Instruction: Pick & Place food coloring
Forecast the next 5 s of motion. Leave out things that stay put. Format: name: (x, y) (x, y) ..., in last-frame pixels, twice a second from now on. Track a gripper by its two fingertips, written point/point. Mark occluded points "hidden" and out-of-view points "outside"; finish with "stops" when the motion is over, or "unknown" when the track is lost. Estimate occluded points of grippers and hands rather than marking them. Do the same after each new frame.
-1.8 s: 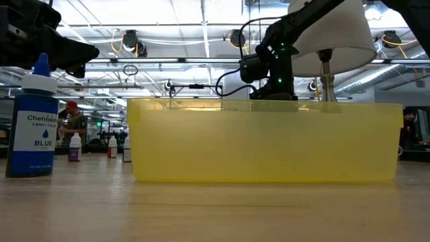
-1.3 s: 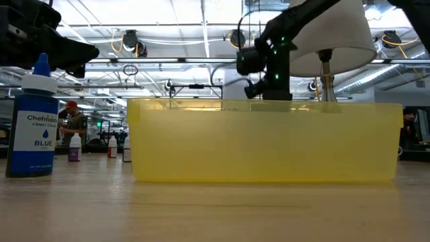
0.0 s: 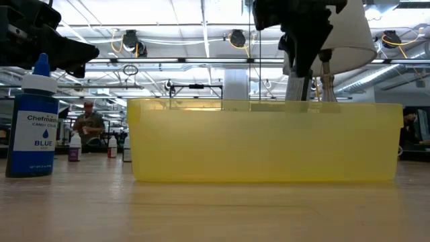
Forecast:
yellow translucent plastic bin: (265, 141) (265, 141) (265, 141) (265, 141) (272, 141) (280, 141) stops
black-tipped food coloring bottle: (298, 85) (300, 92) (301, 100) (302, 108) (304, 116) hidden hidden (313, 131) stops
robot's right gripper: (303, 76)/(298, 79) (306, 83)/(301, 85) (307, 88)/(301, 89) (308, 93)/(302, 95) (317, 107)/(311, 107) (318, 118)/(312, 118) (322, 121)/(312, 121) (313, 97)/(304, 99) (244, 73)/(244, 72) (250, 115)/(251, 114) (258, 132)/(260, 130)

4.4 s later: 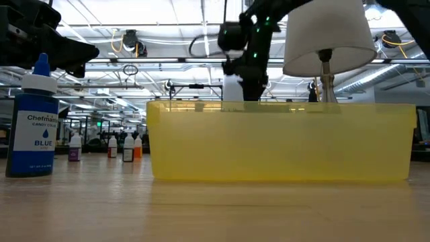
robot's right gripper: (249, 107)/(251, 106) (257, 130)/(258, 128) (259, 141)/(260, 138) (259, 145)/(259, 142) (259, 144)/(259, 143) (257, 141)/(257, 141) (253, 88)/(252, 88) (267, 109)/(265, 109) (271, 140)/(268, 140) (270, 150)/(268, 149) (273, 139)/(266, 139)

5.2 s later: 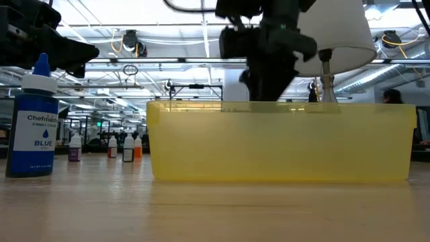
robot's right gripper: (262, 114)/(256, 115) (233, 71)/(235, 72) (236, 114)/(238, 113) (240, 139)/(241, 138) (240, 148)/(241, 147) (242, 149)/(242, 148) (241, 148)/(241, 148) (239, 148)/(240, 147) (239, 144)/(239, 144) (246, 98)/(245, 99) (267, 98)/(265, 99)

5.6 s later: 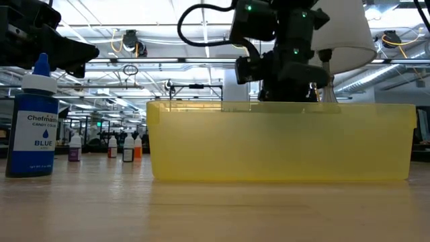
robot's right gripper: (279, 137)/(277, 137) (277, 150)/(275, 149) (277, 149)/(273, 149) (271, 138)/(267, 139) (291, 123)/(287, 125) (297, 37)/(293, 50) outside outside stops

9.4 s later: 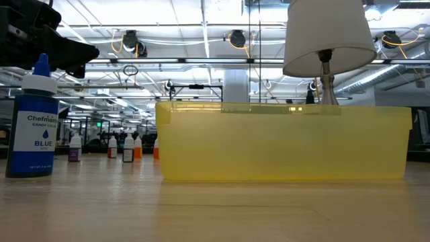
yellow translucent plastic bin: (284, 141) (284, 141) (284, 141) (284, 141) (287, 141) (293, 141) stops
green food coloring bottle: hidden hidden (415, 28) (340, 39) (363, 81) (388, 115) (388, 122) stops
robot's right gripper: outside outside outside/(425, 3) (333, 24)/(331, 33) (369, 63)/(363, 69) (389, 99)/(378, 102) (392, 99)/(376, 104) (369, 52)/(360, 64) outside/(331, 2) (338, 57)/(337, 58) (323, 47)/(319, 52)

